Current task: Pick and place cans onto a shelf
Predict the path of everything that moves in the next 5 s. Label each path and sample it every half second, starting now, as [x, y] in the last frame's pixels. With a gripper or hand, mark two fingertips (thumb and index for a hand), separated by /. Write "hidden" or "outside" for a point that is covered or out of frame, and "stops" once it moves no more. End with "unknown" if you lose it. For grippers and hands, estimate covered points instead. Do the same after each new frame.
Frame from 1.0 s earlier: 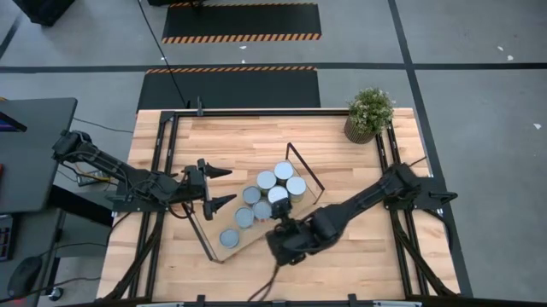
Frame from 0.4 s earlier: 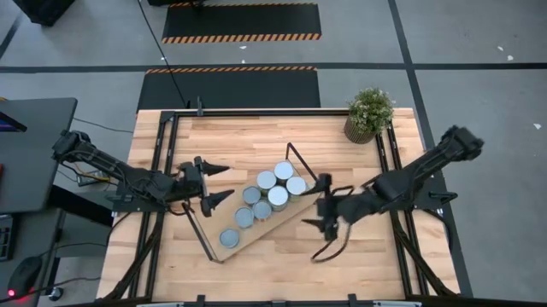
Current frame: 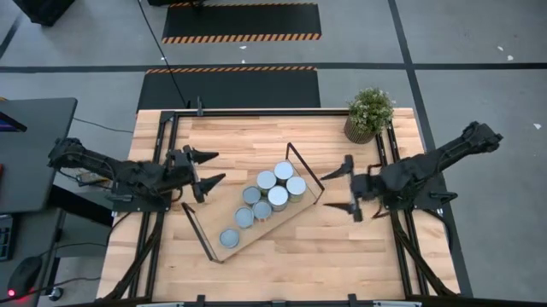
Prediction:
human hand: outside outside outside outside outside outside outside outside [1, 282]/[9, 281] [8, 273]/[28, 260] [6, 272]/[26, 258]
robot's left gripper: [219, 154]/[226, 174] [213, 151]/[219, 166] [204, 143]/[213, 157] [204, 144]/[213, 158] [202, 141]/[212, 155] [194, 134]/[207, 147] stops
robot's right gripper: [322, 205]/[319, 180] [343, 188]/[340, 164] [350, 176]/[350, 154] [349, 165]/[352, 145] [350, 162]/[353, 142] [356, 143]/[363, 127] stops

